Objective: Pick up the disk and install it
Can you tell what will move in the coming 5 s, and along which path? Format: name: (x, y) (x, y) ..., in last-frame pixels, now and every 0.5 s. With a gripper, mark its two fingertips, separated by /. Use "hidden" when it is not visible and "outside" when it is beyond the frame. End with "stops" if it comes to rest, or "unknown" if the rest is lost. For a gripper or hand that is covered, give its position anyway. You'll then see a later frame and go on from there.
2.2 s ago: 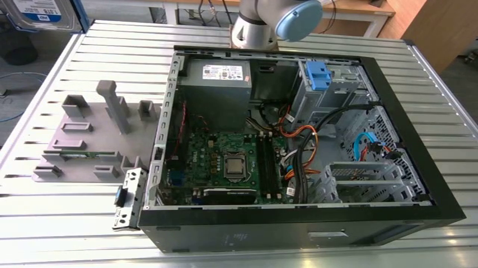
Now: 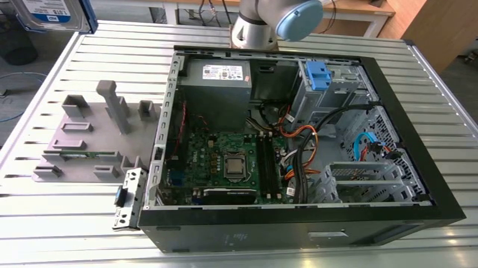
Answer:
hard disk in blue caddy: (49, 2) (50, 2) (51, 2) (53, 2) (55, 2) (58, 2) (63, 2) (69, 2) (74, 2) (80, 2) (85, 2)

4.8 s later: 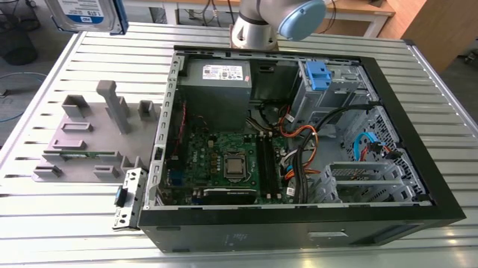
hard disk in blue caddy: (83, 2) (88, 2) (94, 2) (100, 2) (104, 2) (108, 2) (112, 2) (116, 2) (121, 2) (128, 2) (133, 2)

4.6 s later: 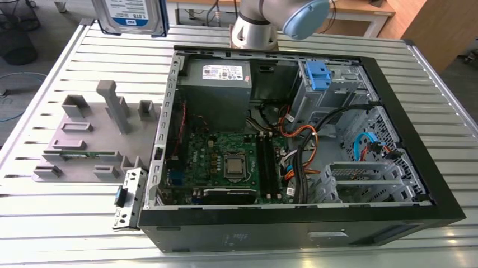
hard disk in blue caddy: (129, 2) (134, 2) (138, 2) (143, 2) (148, 2) (152, 2) (156, 2) (160, 2) (164, 2) (167, 2) (170, 2)

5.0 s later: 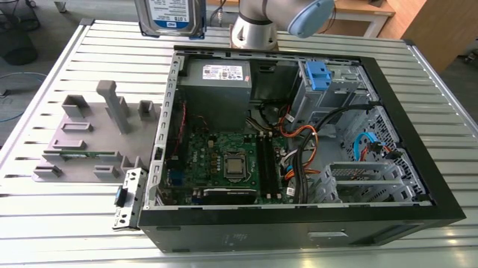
hard disk in blue caddy: (170, 2) (173, 2) (176, 2) (180, 2) (183, 2) (187, 2) (190, 2) (196, 2) (201, 2) (206, 2) (211, 2)

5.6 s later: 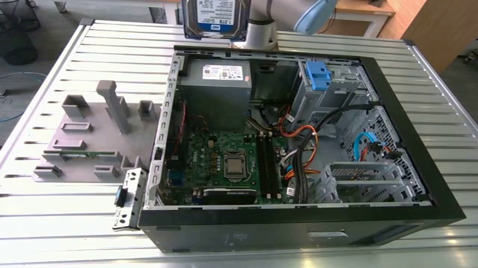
hard disk in blue caddy: (217, 2) (222, 2) (229, 2) (236, 2) (243, 2) (247, 2) (248, 3) (249, 5) (250, 9) (251, 14) (253, 20)

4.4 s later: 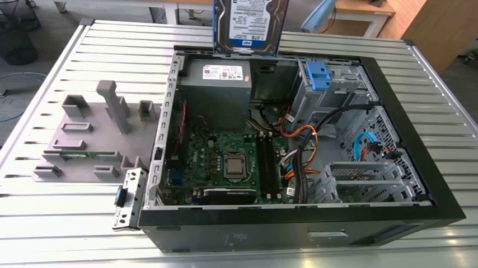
hard disk in blue caddy: (251, 13) (252, 19) (254, 25) (255, 31) (257, 39) (259, 47) (261, 55) (263, 63) (264, 71) (266, 79) (267, 86)
gripper: outside outside outside outside outside/(260, 6) (260, 2)/(261, 14) (261, 11)/(263, 24) (263, 19)/(265, 33) (265, 28)/(267, 43) (267, 37)/(269, 53) (268, 43)/(270, 60)

